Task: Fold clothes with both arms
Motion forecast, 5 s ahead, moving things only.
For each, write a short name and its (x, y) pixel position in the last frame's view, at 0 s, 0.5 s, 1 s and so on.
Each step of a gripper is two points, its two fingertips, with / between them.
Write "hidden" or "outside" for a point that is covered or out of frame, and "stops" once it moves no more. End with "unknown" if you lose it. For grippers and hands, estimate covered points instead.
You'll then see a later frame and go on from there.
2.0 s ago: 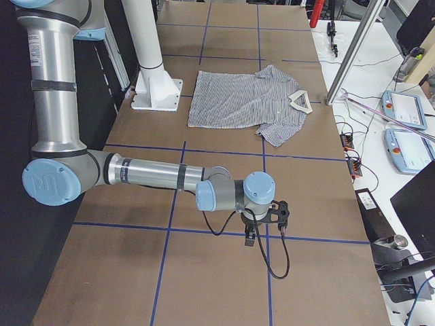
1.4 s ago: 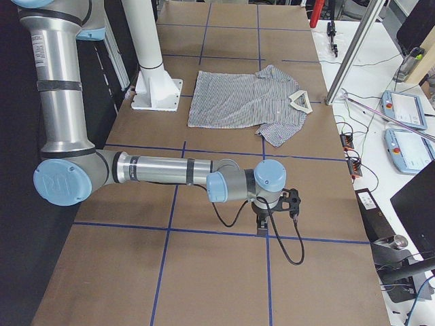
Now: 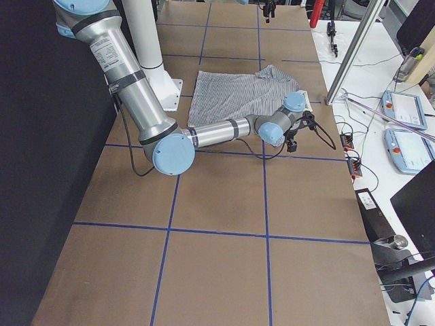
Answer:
robot's left gripper: (273, 18)/(268, 23) (274, 21)/(270, 27) (274, 22)/(270, 28) (274, 22)/(270, 28) (273, 22)/(270, 28) (274, 22)/(270, 28) (273, 22)/(270, 28) (273, 21)/(269, 27) (274, 21)/(270, 27) (276, 22)/(272, 28) (272, 40)/(272, 47)
robot's right gripper: (283, 135)/(289, 151) (279, 133)/(284, 147) (275, 136)/(280, 149) (275, 139)/(279, 151) (276, 143)/(278, 147) (278, 138)/(278, 138) (274, 117)/(274, 117) (281, 102)/(281, 102) (286, 105)/(286, 105) (283, 98)/(286, 108) (277, 93)/(277, 105)

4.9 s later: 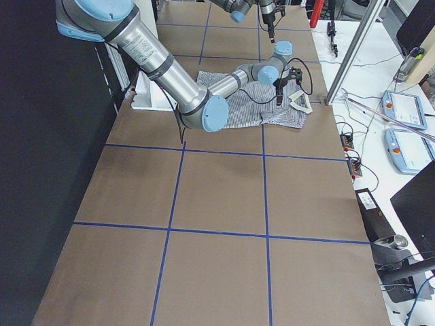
robot's left gripper: (274, 36)/(273, 43) (268, 53)/(271, 61) (268, 60)/(270, 68) (269, 62)/(271, 69) (269, 63)/(271, 70) (271, 67)/(272, 68) (274, 68)/(274, 68) (277, 73)/(277, 73) (277, 83)/(278, 83) (276, 82)/(279, 87) (266, 74)/(270, 80)
robot's right gripper: (278, 93)/(279, 105) (276, 100)/(276, 113) (276, 109)/(278, 124) (276, 110)/(278, 125) (276, 111)/(278, 126) (276, 113)/(278, 127) (275, 115)/(277, 129) (274, 117)/(276, 132) (274, 118)/(275, 133) (273, 119)/(274, 133) (265, 112)/(266, 126)

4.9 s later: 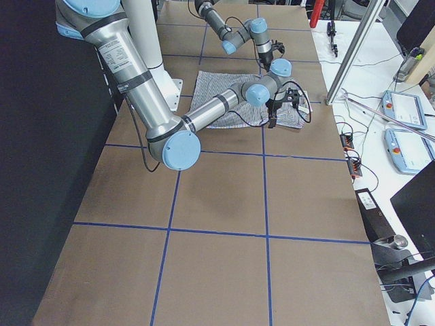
robot's left gripper: (270, 77)/(274, 83) (253, 60)/(255, 66) (247, 52)/(248, 58) (246, 52)/(248, 58) (246, 52)/(248, 58) (246, 52)/(248, 58) (246, 52)/(248, 58) (246, 52)/(248, 58) (246, 52)/(248, 58) (246, 52)/(248, 58) (236, 59)/(239, 65)
robot's right gripper: (270, 114)/(270, 128) (237, 107)/(235, 121) (203, 111)/(199, 123) (192, 116)/(188, 127) (191, 118)/(187, 129) (192, 119)/(188, 130) (193, 120)/(189, 131) (193, 122)/(189, 132) (191, 124)/(189, 129) (190, 125)/(190, 126) (194, 120)/(193, 121)

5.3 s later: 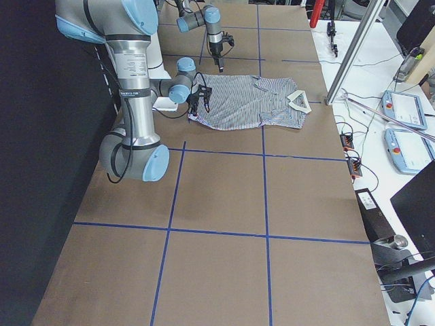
striped polo shirt: (246, 103) (246, 102) (246, 102) (246, 102) (246, 102) (246, 102) (246, 102) (246, 101) (246, 100) (239, 97) (227, 95)
robot's left gripper: (220, 66)/(224, 72) (202, 66)/(207, 74) (198, 68)/(202, 75) (194, 70)/(198, 78) (196, 70)/(200, 78) (197, 71)/(200, 78) (197, 74)/(201, 79) (199, 76)/(199, 76) (199, 74)/(199, 74) (195, 68)/(195, 68) (180, 54)/(180, 54)
robot's right gripper: (195, 116)/(195, 116) (197, 111)/(197, 111) (198, 109)/(197, 109) (198, 109)/(198, 109) (198, 109)/(198, 109) (198, 109)/(198, 109) (198, 109)/(198, 109) (198, 109)/(198, 109) (198, 107)/(198, 107) (190, 104)/(190, 104) (172, 100)/(172, 100)

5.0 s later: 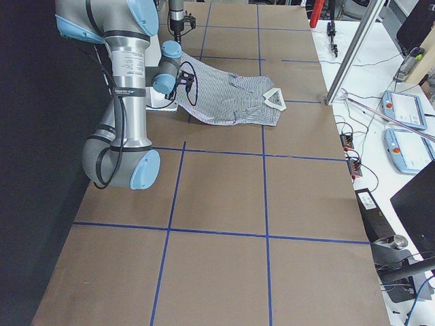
striped polo shirt: (226, 94) (230, 98) (236, 98) (242, 98) (245, 98) (248, 99) stops
robot's left gripper: (179, 53)/(179, 53) (184, 53)/(184, 53) (211, 51)/(211, 51) (229, 52)/(230, 52) (249, 58)/(249, 58) (257, 64)/(257, 64) (260, 65)/(260, 65) (262, 65)/(262, 66) (262, 65)/(263, 66) (260, 61)/(264, 66) (259, 60)/(263, 65)
robot's right gripper: (171, 99)/(171, 100) (183, 98)/(183, 98) (214, 101)/(214, 101) (235, 101)/(235, 102) (257, 107)/(257, 107) (270, 114)/(270, 114) (276, 118)/(276, 118) (277, 114)/(277, 115) (276, 112)/(276, 115) (270, 105)/(268, 119) (248, 109)/(245, 124)

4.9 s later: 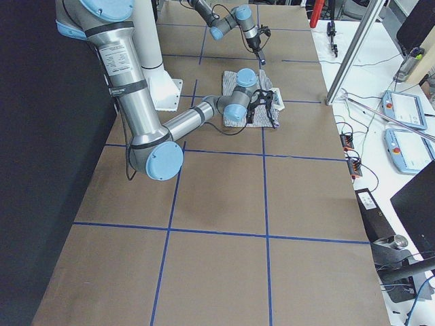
striped polo shirt: (250, 99) (250, 99) (250, 99) (250, 99) (249, 100) (245, 104) (241, 107) (232, 111) (224, 114) (217, 116) (217, 116)
robot's left gripper: (259, 60)/(264, 65) (257, 59)/(262, 64) (257, 59)/(261, 64) (257, 59)/(261, 63) (257, 58)/(261, 63) (257, 57)/(260, 62) (257, 57)/(260, 61) (256, 57)/(259, 62) (248, 61)/(251, 65) (222, 71)/(227, 77) (209, 78)/(215, 85)
robot's right gripper: (252, 107)/(249, 123) (236, 114)/(233, 128) (230, 115)/(227, 128) (228, 117)/(226, 129) (227, 120)/(225, 126) (225, 122)/(225, 123) (210, 128)/(210, 128) (182, 126)/(182, 126) (177, 119)/(174, 125) (196, 108)/(189, 121) (207, 99)/(200, 114)

